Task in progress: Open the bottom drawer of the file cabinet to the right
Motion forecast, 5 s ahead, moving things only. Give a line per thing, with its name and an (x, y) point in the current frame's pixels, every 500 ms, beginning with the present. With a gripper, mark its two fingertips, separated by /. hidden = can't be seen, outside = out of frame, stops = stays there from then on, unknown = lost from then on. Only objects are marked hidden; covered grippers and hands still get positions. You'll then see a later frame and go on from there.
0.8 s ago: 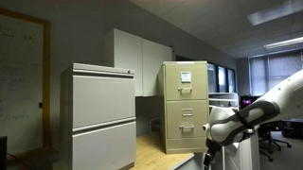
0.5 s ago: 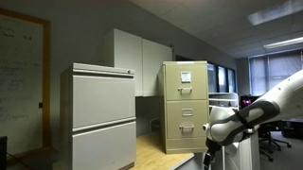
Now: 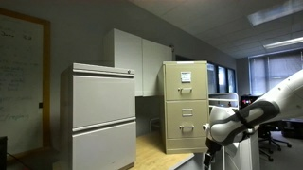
beige file cabinet drawer: (187, 119) (187, 119) (187, 119) (187, 119) (187, 119) (187, 119) (187, 119) (187, 119) (189, 121) (190, 122) (192, 124)
gripper: (211, 160)/(206, 168) (206, 158)/(198, 164) (199, 142)/(188, 139) (196, 128)/(188, 121) (198, 132)/(190, 124) (193, 135)/(187, 130) (191, 131)/(189, 130) (190, 130)/(190, 130) (191, 131)/(191, 131) (193, 134)/(193, 134) (196, 137)/(196, 137)

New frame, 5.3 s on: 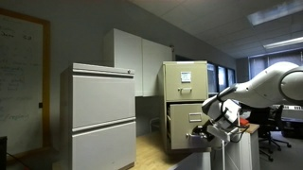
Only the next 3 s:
beige file cabinet drawer: (194, 126) (197, 129) (200, 131) stops
gripper: (198, 139)/(198, 139) (202, 144)/(202, 144) (206, 148)/(206, 148) (211, 152)/(205, 147) (217, 154)/(205, 145) (220, 152)/(208, 144) (228, 141)/(215, 136)

